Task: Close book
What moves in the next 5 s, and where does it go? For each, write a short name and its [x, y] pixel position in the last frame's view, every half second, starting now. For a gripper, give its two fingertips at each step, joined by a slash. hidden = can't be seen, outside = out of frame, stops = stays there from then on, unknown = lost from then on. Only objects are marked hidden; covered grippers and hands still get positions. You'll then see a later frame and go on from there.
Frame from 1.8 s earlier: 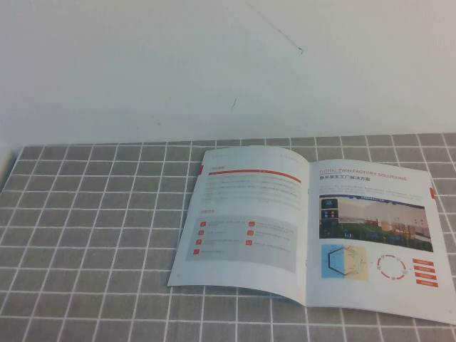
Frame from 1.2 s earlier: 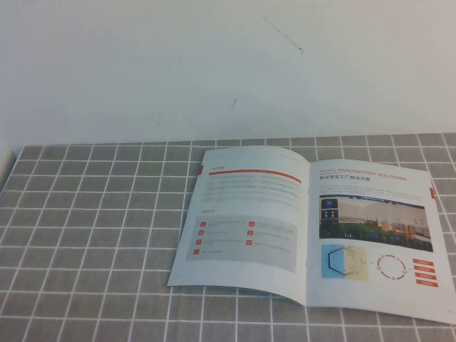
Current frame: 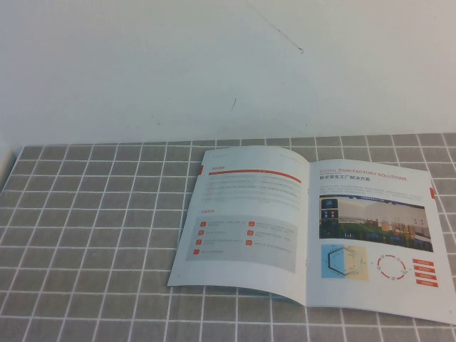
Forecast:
white illustrated booklet: [309, 230] [309, 230] [309, 230] [309, 230] [309, 230] [309, 230] [310, 228] [337, 222] [367, 221] [375, 227] [378, 234]
left gripper: outside outside outside outside [208, 220]/[205, 230] [207, 223]/[204, 233] [209, 237]/[208, 245] [250, 195]/[250, 203] [299, 157]/[299, 166] [238, 94]/[240, 104] [149, 23]/[155, 34]
right gripper: outside outside outside outside [421, 248]/[424, 262] [395, 270]/[399, 281] [393, 268]/[398, 279] [393, 267]/[397, 277] [397, 272]/[402, 283] [410, 277]/[414, 289] [424, 283]/[428, 294]

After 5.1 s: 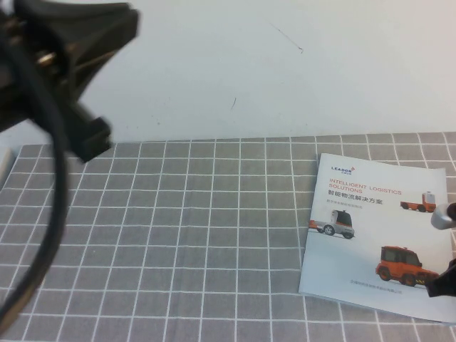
left gripper: [131, 9]/[138, 20] outside [114, 232]/[120, 241] [119, 235]/[125, 244] [127, 241]/[132, 249] outside outside outside outside outside outside

